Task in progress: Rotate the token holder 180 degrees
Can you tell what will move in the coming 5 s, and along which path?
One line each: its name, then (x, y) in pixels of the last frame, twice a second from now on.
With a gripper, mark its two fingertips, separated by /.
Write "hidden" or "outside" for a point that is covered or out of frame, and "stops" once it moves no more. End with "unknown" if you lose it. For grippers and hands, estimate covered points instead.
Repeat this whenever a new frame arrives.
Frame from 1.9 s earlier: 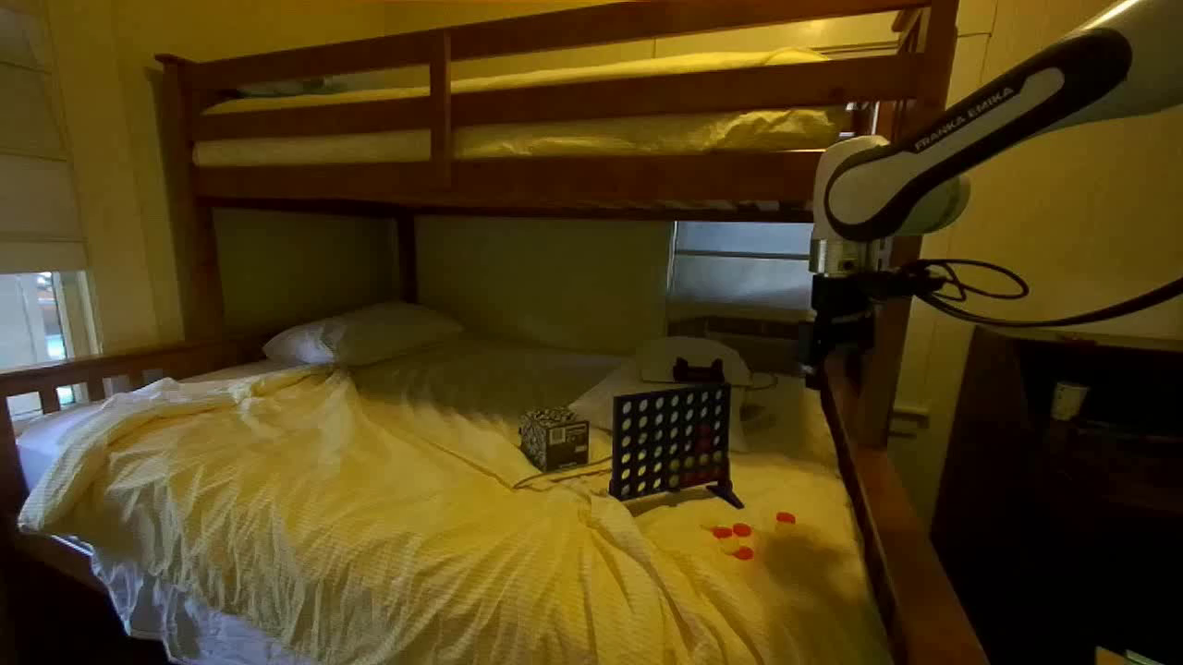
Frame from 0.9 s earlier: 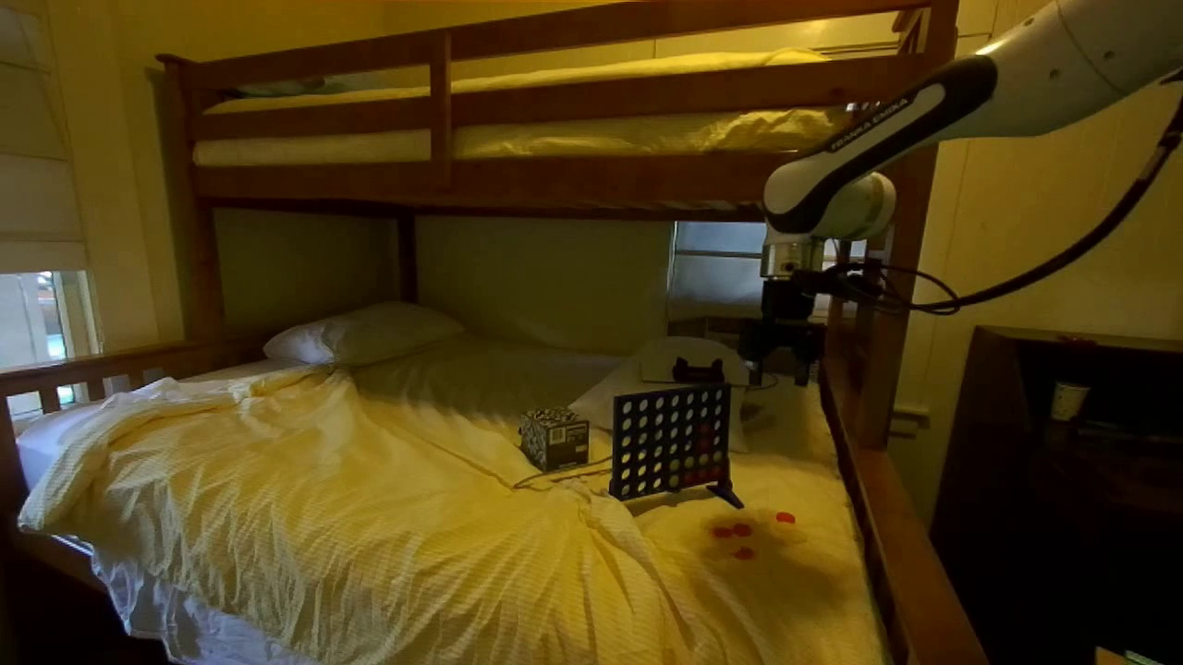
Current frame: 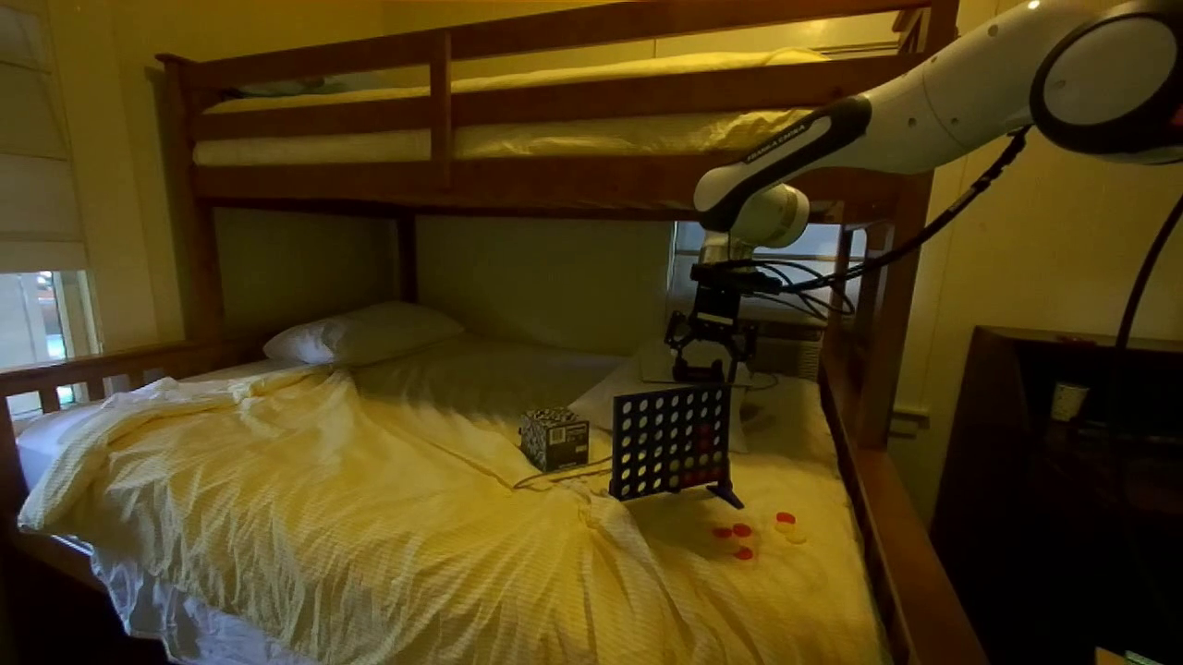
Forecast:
dark blue grid token holder: (671, 443) (671, 443) (671, 443) (671, 443) (668, 443) (658, 444) (658, 444) (692, 434) (708, 417) (709, 404) (704, 403)
gripper: (731, 383)/(681, 374) (717, 389)/(670, 379) (709, 395)/(663, 384) (704, 401)/(659, 389) (686, 408)/(663, 402) (679, 406)/(667, 403) (678, 399)/(670, 398) (705, 387)/(697, 387) (711, 365)/(704, 368) stops

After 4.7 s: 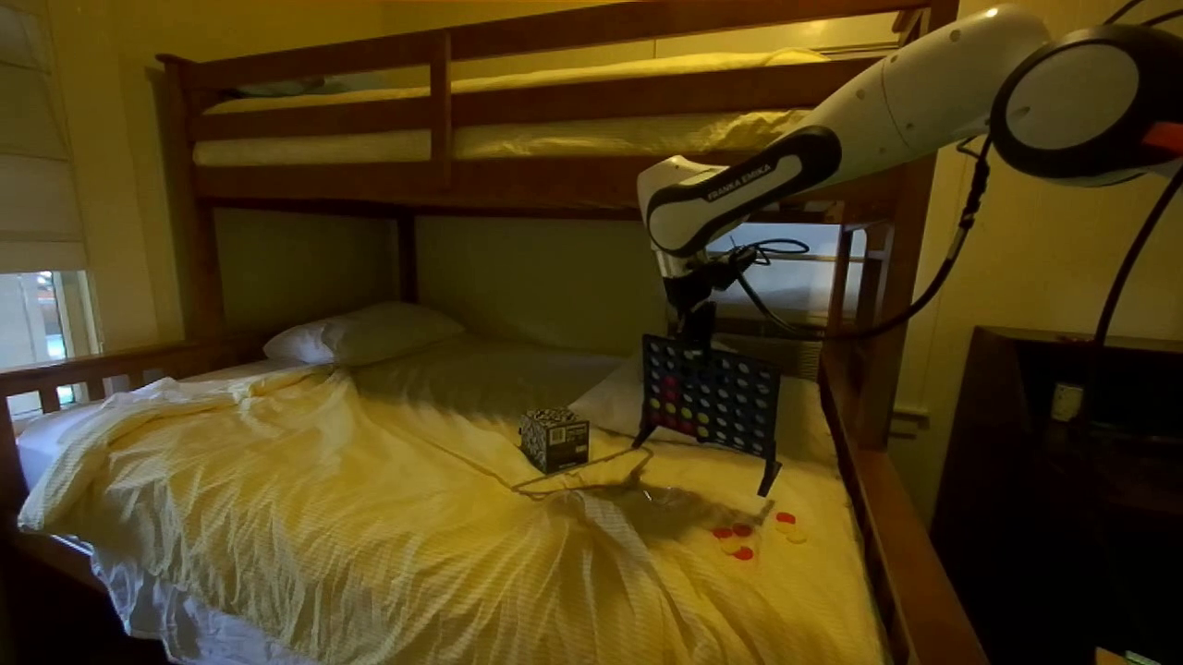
dark blue grid token holder: (708, 401) (700, 406) (693, 411) (686, 417) (682, 428) (677, 439) (684, 445) stops
gripper: (709, 359)/(706, 363) (704, 363)/(703, 368) (690, 370)/(692, 375) (691, 376)/(693, 380) (683, 385)/(687, 388) (678, 396)/(684, 399) (691, 404)/(696, 407) (687, 398)/(700, 406) (677, 387)/(706, 402) (681, 386)/(708, 402) (691, 384)/(704, 397)

